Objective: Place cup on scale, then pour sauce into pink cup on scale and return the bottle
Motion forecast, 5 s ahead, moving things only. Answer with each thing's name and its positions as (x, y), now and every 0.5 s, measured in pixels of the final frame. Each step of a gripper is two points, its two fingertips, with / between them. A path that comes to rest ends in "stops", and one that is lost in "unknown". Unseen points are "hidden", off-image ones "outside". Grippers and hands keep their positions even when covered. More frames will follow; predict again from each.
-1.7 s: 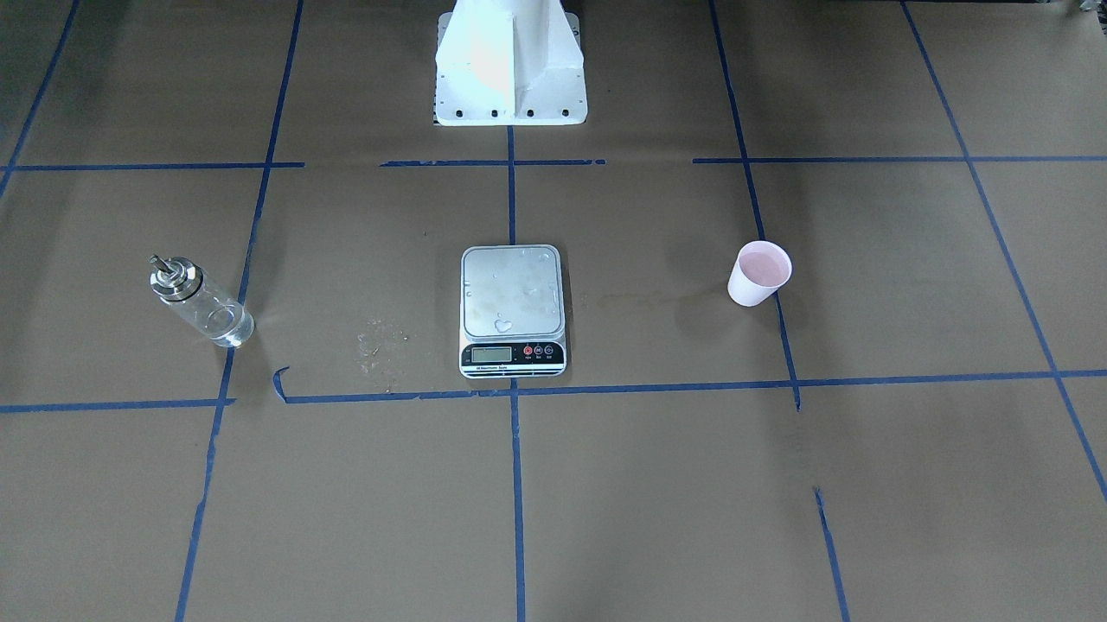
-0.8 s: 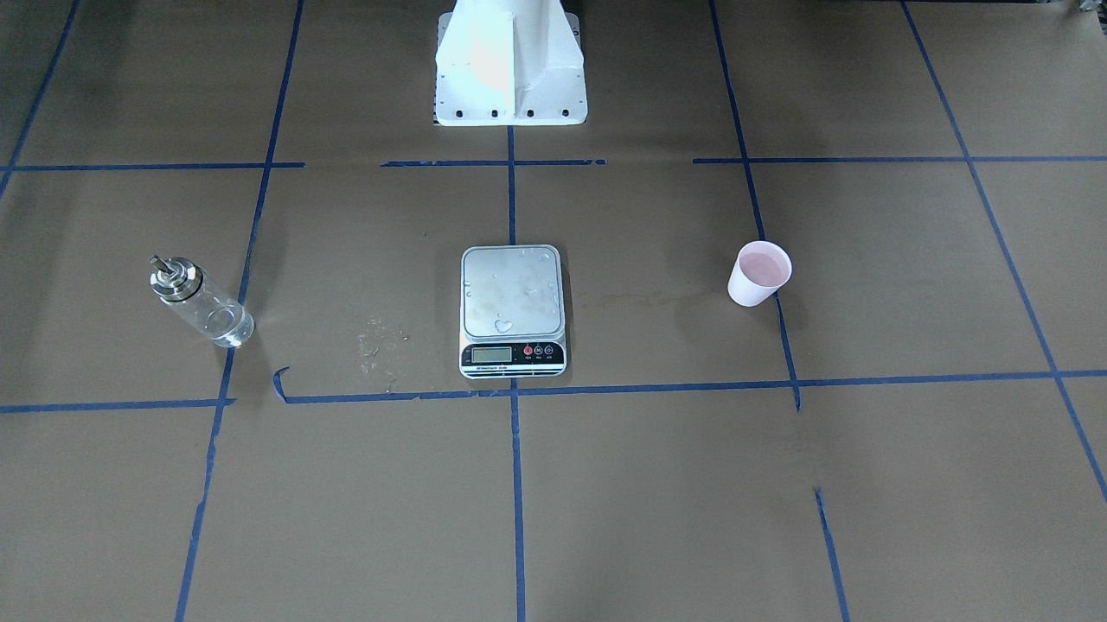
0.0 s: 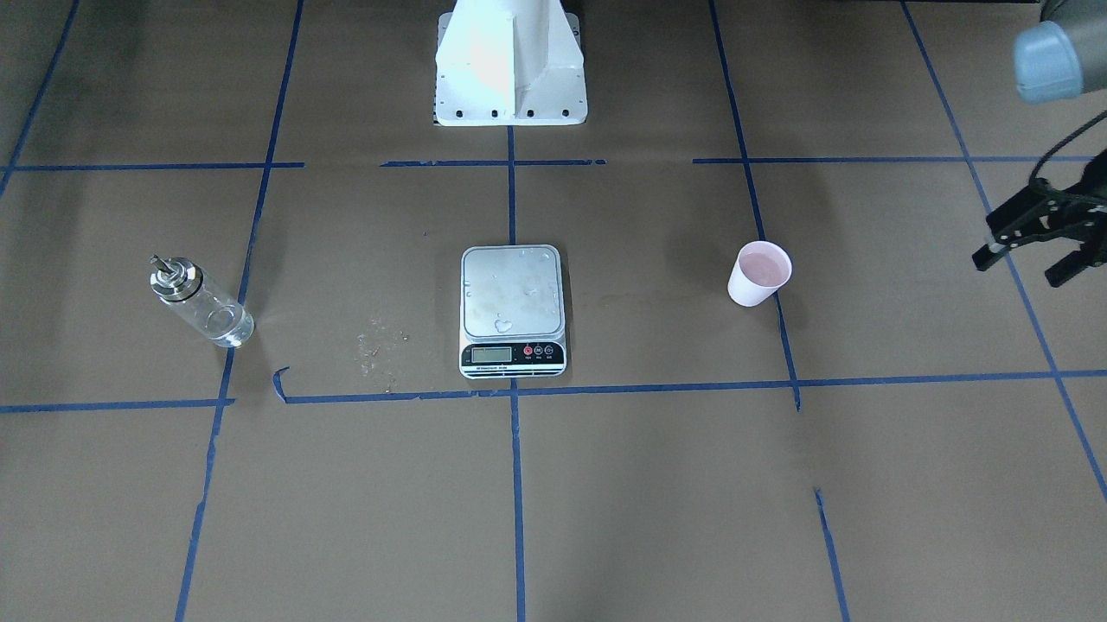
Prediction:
pink cup: (758, 273) (758, 273) (758, 273) (758, 273) (758, 273) (758, 273) (754, 271) (744, 264) (730, 258) (657, 260) (585, 262)
robot's left gripper: (1051, 282)/(983, 266) (911, 256)/(851, 260) (850, 252)/(794, 262) (838, 256)/(783, 267) (824, 255)/(770, 264) (813, 258)/(760, 266) (796, 265)/(766, 269) (772, 264)/(770, 264) (754, 254)/(752, 254) (646, 241)/(644, 241) (554, 245)/(552, 245)

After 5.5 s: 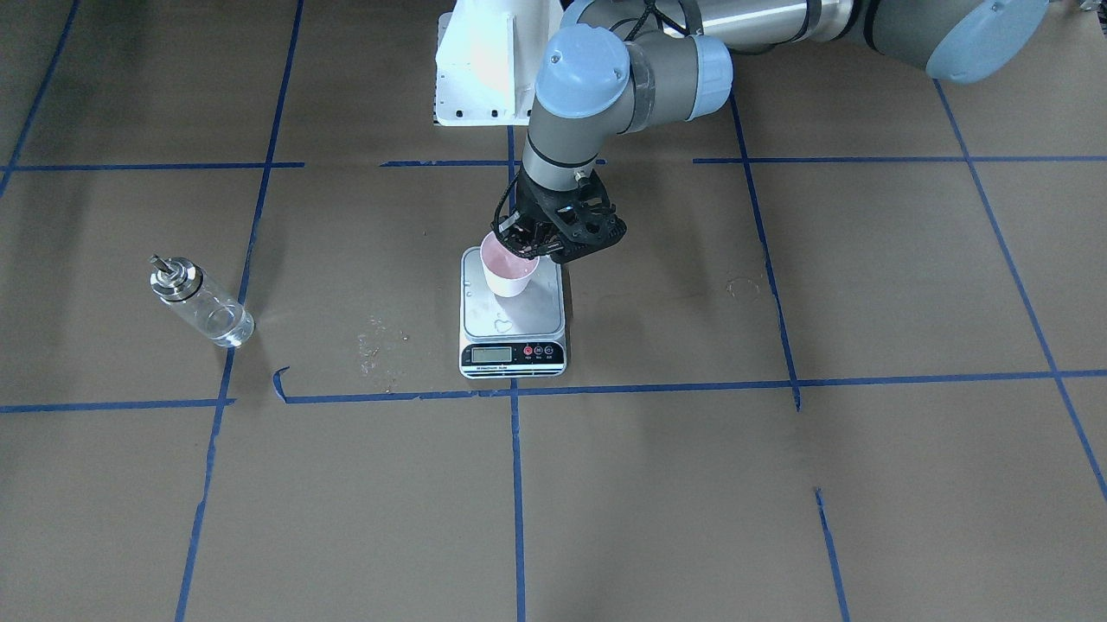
robot's left gripper: (530, 253)/(528, 253) (532, 258)/(530, 258) (535, 262)/(532, 262) (547, 255)/(518, 264) (574, 216)/(509, 228) (654, 204)/(582, 214) (753, 205)/(681, 213) (882, 221)/(805, 227) (1032, 246)/(943, 242) outside/(1019, 263) outside/(1026, 285)
robot's right gripper: outside outside outside outside outside outside (67, 79)/outside (191, 130)/(124, 124) (241, 180)/(175, 171) (236, 234)/(170, 227) (241, 268)/(175, 260)

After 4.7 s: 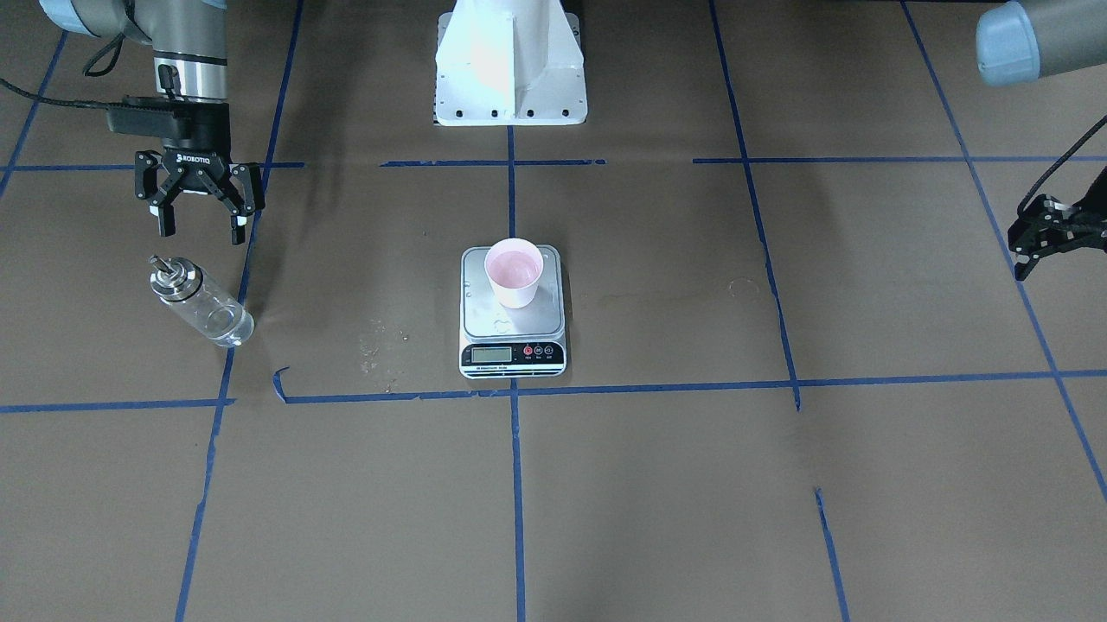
clear glass bottle with metal spout: (204, 304) (204, 304) (204, 304) (204, 304) (194, 313) (217, 301) (277, 266) (350, 240) (376, 247) (383, 252) (387, 256)
robot's left gripper: outside/(1023, 276) outside/(1026, 287) outside/(1028, 289) outside/(1028, 290) outside/(1027, 292) outside/(1029, 292) outside/(1050, 292) outside outside outside outside
robot's right gripper: (236, 246)/(170, 238) (240, 276)/(174, 268) (239, 295)/(171, 284) (235, 322)/(167, 309) (224, 347)/(173, 341) (222, 334)/(165, 335) (310, 296)/(251, 296) (373, 270)/(325, 263) (389, 277)/(356, 262) (387, 293)/(372, 275) (380, 298)/(375, 279)

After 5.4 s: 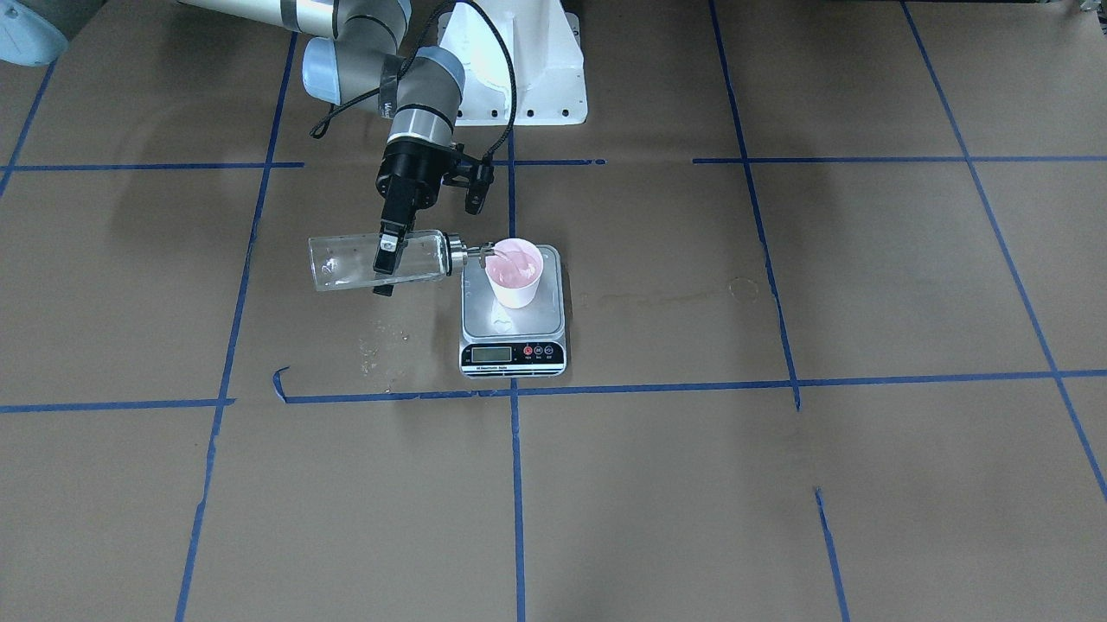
clear glass bottle with metal spout: (389, 259) (391, 252) (392, 244) (393, 244) (393, 251) (393, 257) (376, 264) (358, 271) (279, 276) (212, 283) (208, 300)
robot's right gripper: (382, 291)/(383, 270) (385, 277)/(397, 253) (383, 272)/(400, 247) (379, 278)/(388, 254) (384, 286)/(382, 264) (398, 288)/(381, 269) (420, 280)/(383, 268) (387, 299)/(335, 300) (276, 301)/(221, 305) (243, 316)/(191, 320) (239, 333)/(189, 338)

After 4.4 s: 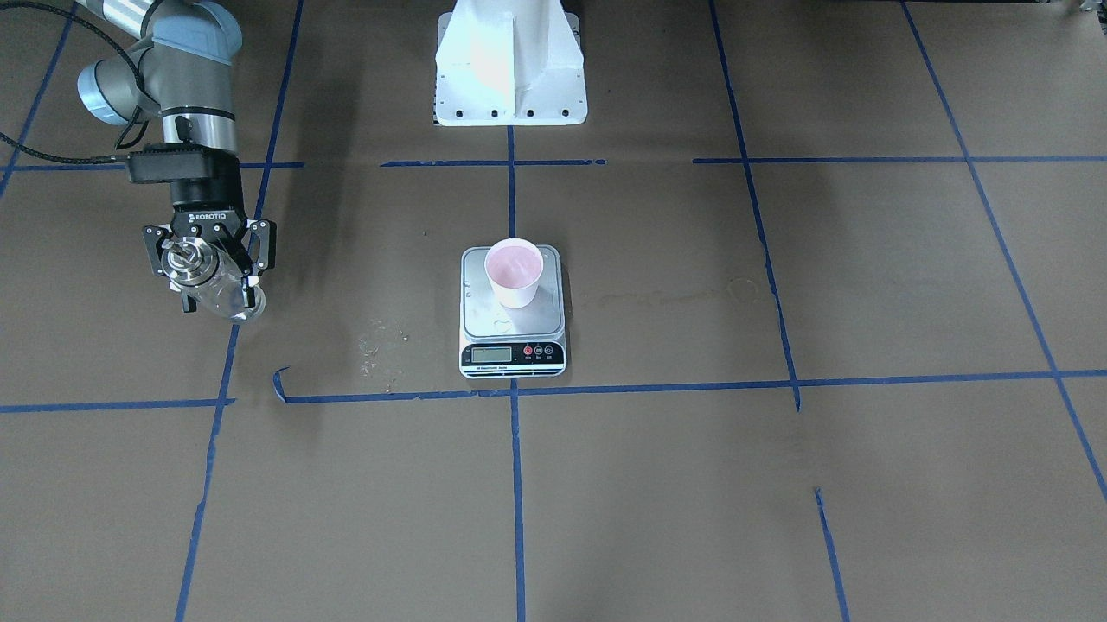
clear glass bottle with metal spout: (213, 280) (209, 296) (204, 309) stops
robot's right gripper: (246, 309)/(193, 313) (240, 332)/(190, 337) (233, 337)/(183, 341) (230, 343)/(179, 346) (236, 342)/(184, 346) (247, 334)/(176, 339) (237, 322)/(165, 329) (242, 303)/(172, 313) (240, 243)/(172, 255) (214, 207)/(145, 217) (125, 175)/(53, 193)

